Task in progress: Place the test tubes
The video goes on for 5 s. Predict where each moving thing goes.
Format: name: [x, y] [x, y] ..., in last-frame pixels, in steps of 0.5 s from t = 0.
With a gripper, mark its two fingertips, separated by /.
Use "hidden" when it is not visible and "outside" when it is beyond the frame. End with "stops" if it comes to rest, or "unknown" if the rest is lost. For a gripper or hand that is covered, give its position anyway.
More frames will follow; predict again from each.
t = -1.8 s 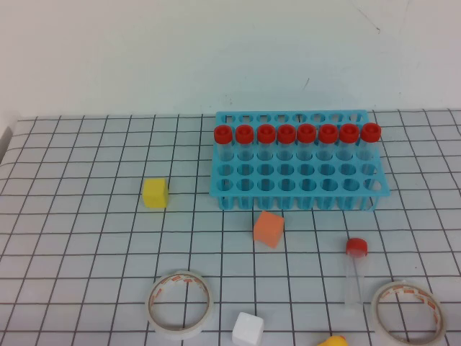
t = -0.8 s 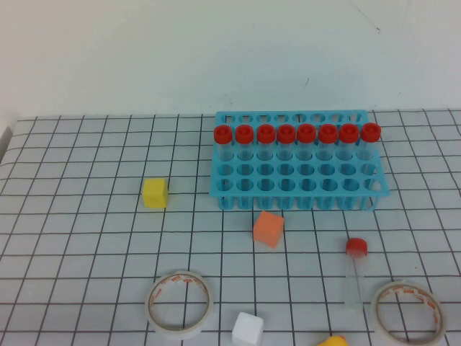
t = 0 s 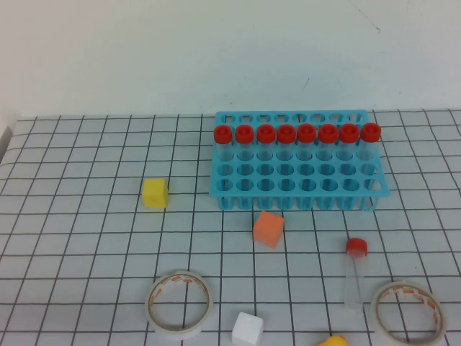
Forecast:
clear test tube with red cap: [355, 275] [355, 275] [355, 275] [355, 275] [355, 275] [355, 275] [356, 275] [346, 261] [283, 203] [196, 235] [124, 260]
white tape roll: [408, 314] [408, 314] [408, 314] [408, 314] [408, 314] [408, 314] [416, 314] [422, 314] stops
left gripper: outside outside [32, 324]/[40, 327] [47, 322]/[56, 325] [50, 320]/[61, 324] [52, 320]/[62, 324] [58, 318]/[68, 322] [69, 304]/[80, 310] [99, 245]/[113, 259] [89, 227]/[119, 250] [81, 211]/[124, 241]
right gripper: outside outside outside outside [403, 280]/[399, 269] [359, 272]/[349, 253] [351, 276]/[347, 255] [334, 267]/[337, 246] [268, 211]/[284, 187] [186, 254]/[201, 219] [120, 292]/[134, 246]

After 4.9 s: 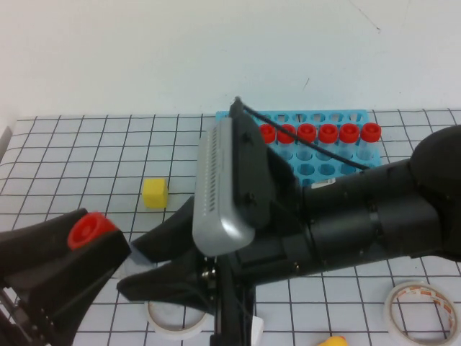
clear test tube with red cap: [126, 260] [115, 258] [92, 226] [81, 133] [107, 60] [117, 53] [129, 61] [211, 89] [224, 114] [215, 136] [220, 147]
left gripper: [81, 213]/[125, 243] [81, 206]/[121, 236] [65, 170]/[104, 201] [59, 76]/[98, 106] [93, 9]/[124, 28] [104, 6]/[135, 23] [115, 18]/[145, 34] [197, 48]/[228, 58] [207, 83]/[237, 85] [195, 112]/[220, 113] [205, 121]/[230, 125]
right gripper: [120, 288]/[134, 244] [121, 311]/[132, 252] [121, 325]/[131, 257] outside outside outside outside outside outside outside outside

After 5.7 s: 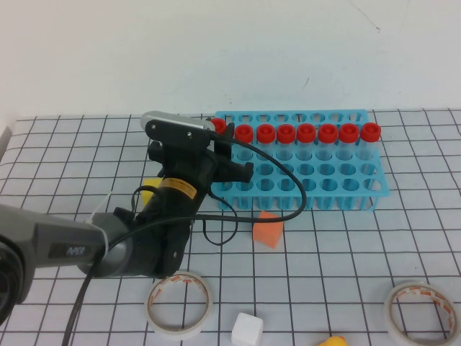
clear test tube with red cap: [221, 148] [223, 154] [224, 158] [225, 164] stops
left gripper: [207, 123]/[231, 128] [212, 129]/[235, 133] [211, 133]/[237, 138] outside outside outside [14, 327]/[24, 332] outside outside outside outside

